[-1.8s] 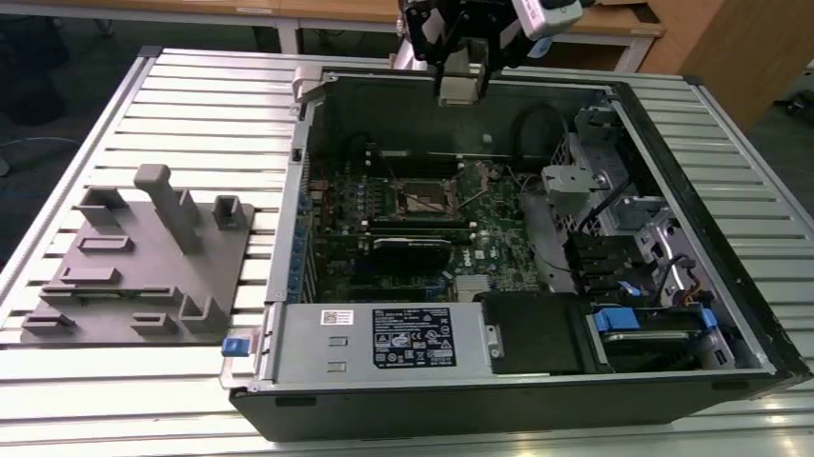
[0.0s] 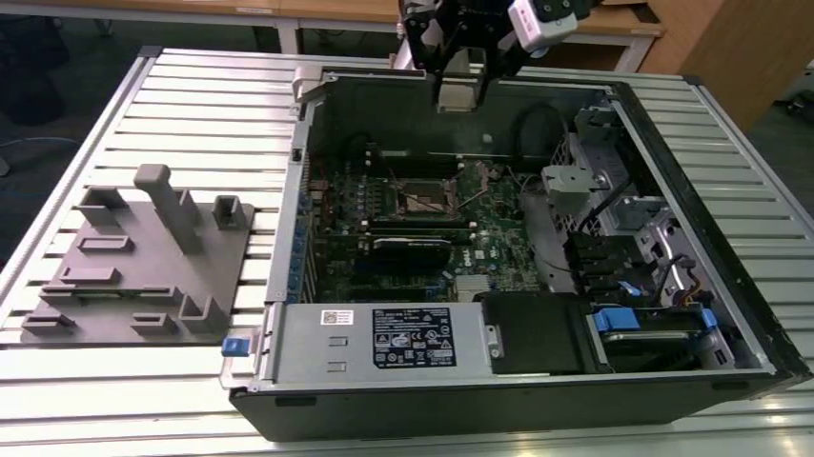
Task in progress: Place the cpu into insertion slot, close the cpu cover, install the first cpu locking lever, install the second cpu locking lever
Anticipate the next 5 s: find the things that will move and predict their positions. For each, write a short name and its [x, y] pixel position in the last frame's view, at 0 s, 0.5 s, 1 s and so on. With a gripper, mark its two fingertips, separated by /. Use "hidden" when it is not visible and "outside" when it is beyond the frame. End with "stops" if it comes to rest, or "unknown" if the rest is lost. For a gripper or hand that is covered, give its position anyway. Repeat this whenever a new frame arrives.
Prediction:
cpu with gray holder: [457, 98] [456, 100] [455, 103] [454, 105] [454, 106] [454, 108] [453, 109] [453, 109] [453, 109] [451, 112] [449, 115]
gripper: [474, 103]/[436, 100] [473, 106]/[436, 103] [472, 109]/[435, 107] [472, 109]/[435, 107] [471, 111]/[434, 109] [471, 113]/[434, 110] [471, 113]/[434, 111] [471, 114]/[434, 111] [470, 114]/[433, 112] [467, 117]/[431, 115] [464, 123]/[428, 120]

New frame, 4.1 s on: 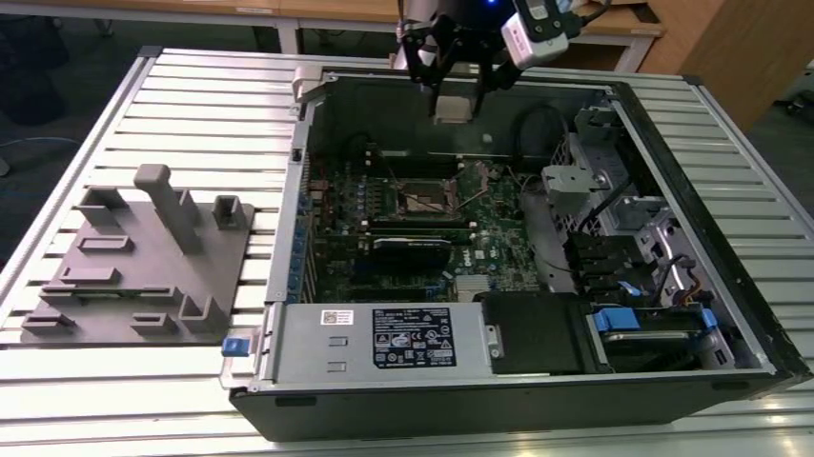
cpu with gray holder: [453, 109] [451, 112] [448, 116] [446, 118] [446, 118] [446, 119] [445, 122] [443, 127] [440, 131] stops
gripper: [469, 114]/[433, 112] [466, 118]/[430, 116] [464, 123]/[428, 121] [464, 123]/[428, 121] [464, 123]/[428, 121] [463, 124]/[428, 122] [462, 128]/[427, 126] [459, 132]/[423, 130] [456, 137]/[421, 135] stops

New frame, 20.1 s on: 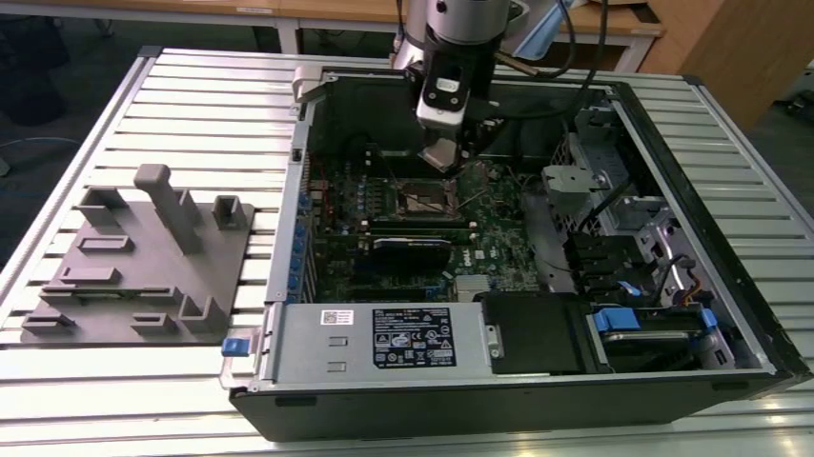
gripper: [457, 167]/[433, 148] [457, 169]/[435, 149] [456, 171]/[437, 150] [456, 173]/[439, 151] [455, 175]/[440, 152] [454, 177]/[442, 153] [453, 179]/[443, 155] [451, 180]/[445, 156] [448, 182]/[443, 157] stops

